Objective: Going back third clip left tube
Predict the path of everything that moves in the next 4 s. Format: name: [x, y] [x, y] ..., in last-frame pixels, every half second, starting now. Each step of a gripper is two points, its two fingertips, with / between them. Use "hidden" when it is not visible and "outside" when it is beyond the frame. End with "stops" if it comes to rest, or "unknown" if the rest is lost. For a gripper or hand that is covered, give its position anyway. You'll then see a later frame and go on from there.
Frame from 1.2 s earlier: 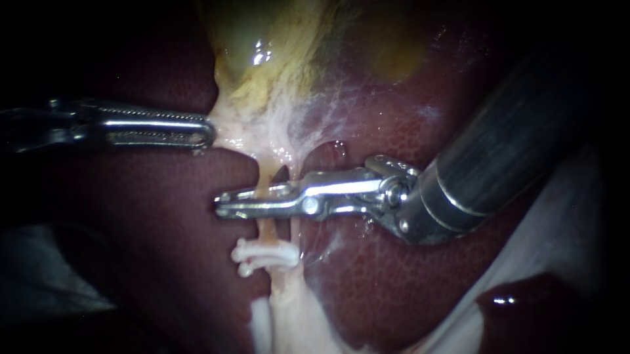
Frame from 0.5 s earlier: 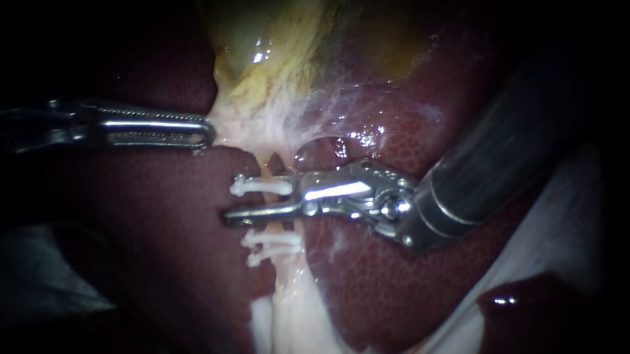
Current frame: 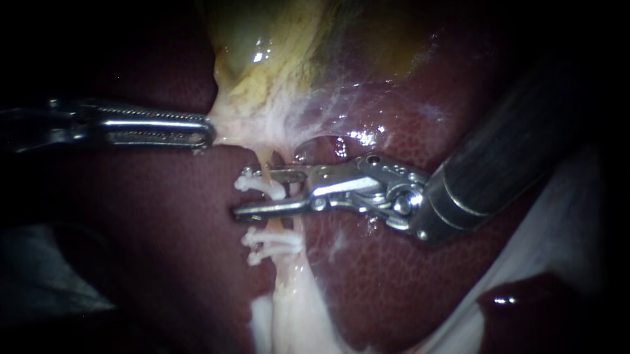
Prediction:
right gripper: [240, 174]/[233, 212] [234, 177]/[225, 217] [228, 180]/[218, 221] [221, 182]/[212, 224] [226, 180]/[219, 224] [276, 168]/[271, 219] [334, 172]/[336, 234] [371, 175]/[374, 238] [389, 176]/[393, 239]

